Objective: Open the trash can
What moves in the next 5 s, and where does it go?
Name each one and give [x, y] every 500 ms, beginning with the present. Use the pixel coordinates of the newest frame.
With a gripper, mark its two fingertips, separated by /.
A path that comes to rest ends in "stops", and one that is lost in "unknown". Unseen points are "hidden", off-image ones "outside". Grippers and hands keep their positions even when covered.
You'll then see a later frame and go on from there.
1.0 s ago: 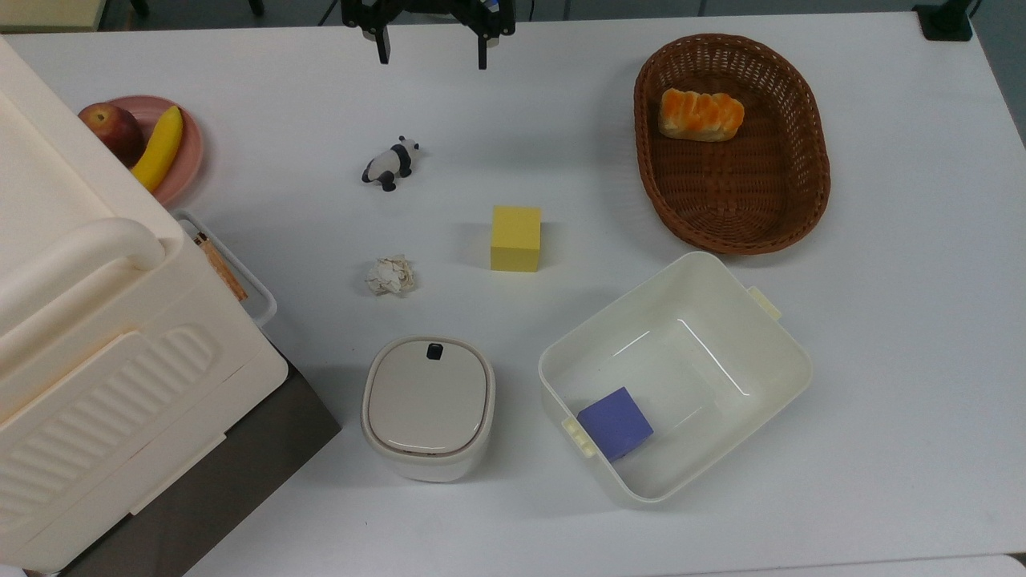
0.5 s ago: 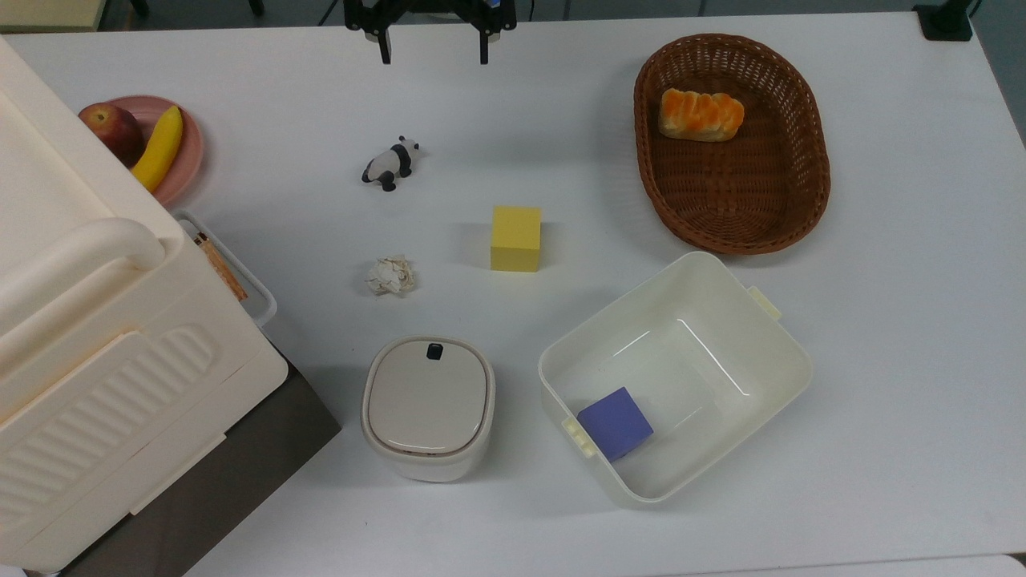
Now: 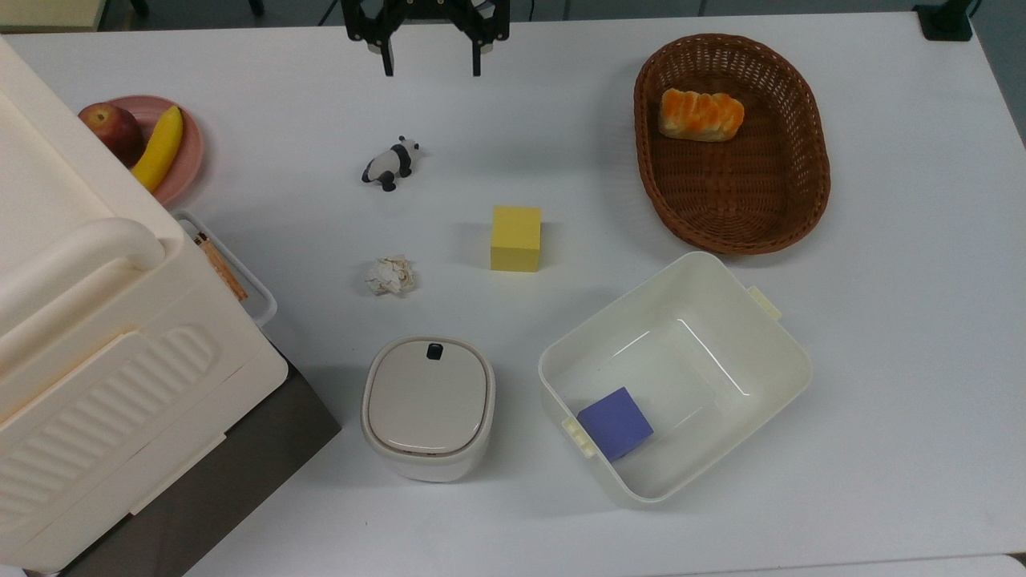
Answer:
gripper: [393, 69]/[476, 69] [432, 135]/[437, 135] [435, 250]/[436, 250] [430, 304]/[431, 304] [424, 333]/[425, 333] [421, 349]/[422, 349] [421, 351]/[421, 351] [426, 353]/[427, 353] [428, 356]/[429, 356] [396, 327]/[397, 327] [404, 227]/[440, 231]

